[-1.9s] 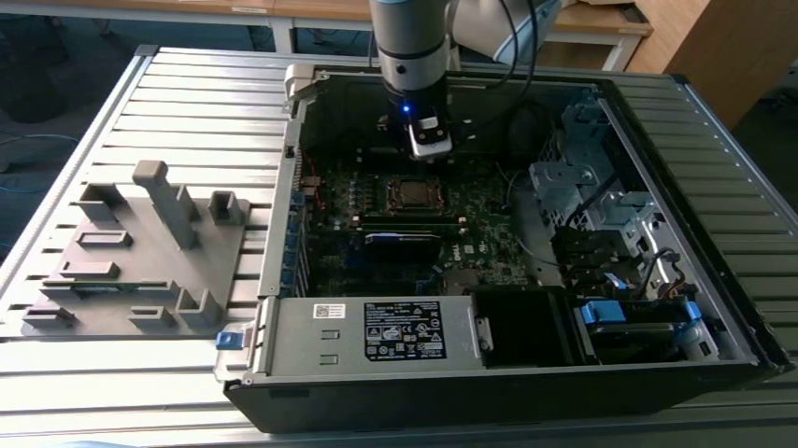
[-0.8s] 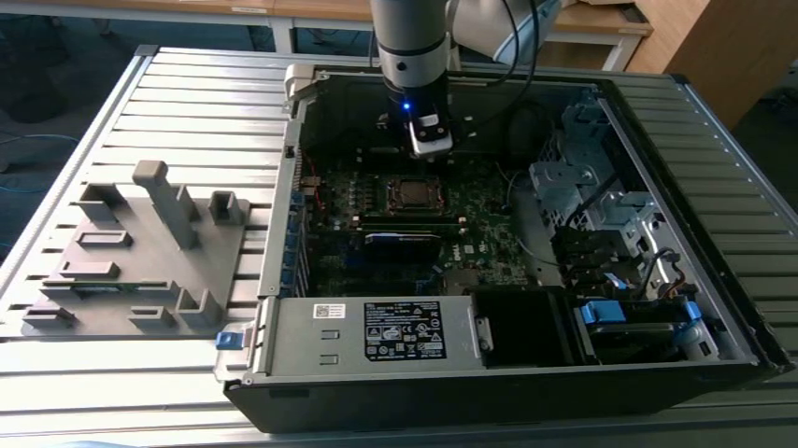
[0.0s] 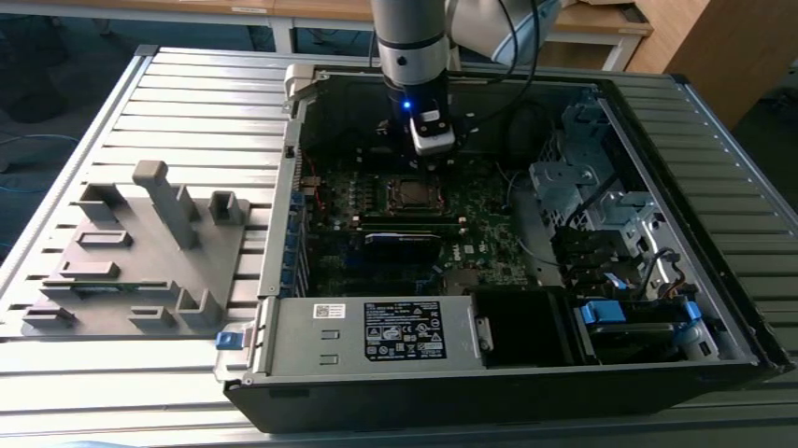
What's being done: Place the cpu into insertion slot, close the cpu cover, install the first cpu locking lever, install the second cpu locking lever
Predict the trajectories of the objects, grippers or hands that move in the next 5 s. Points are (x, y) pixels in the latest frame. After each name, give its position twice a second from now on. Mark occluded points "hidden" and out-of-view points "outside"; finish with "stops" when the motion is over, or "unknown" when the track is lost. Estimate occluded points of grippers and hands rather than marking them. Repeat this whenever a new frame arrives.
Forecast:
metal CPU socket cover: (414, 169) (414, 171) (414, 173) (414, 175) (414, 177) (414, 179) (414, 180) stops

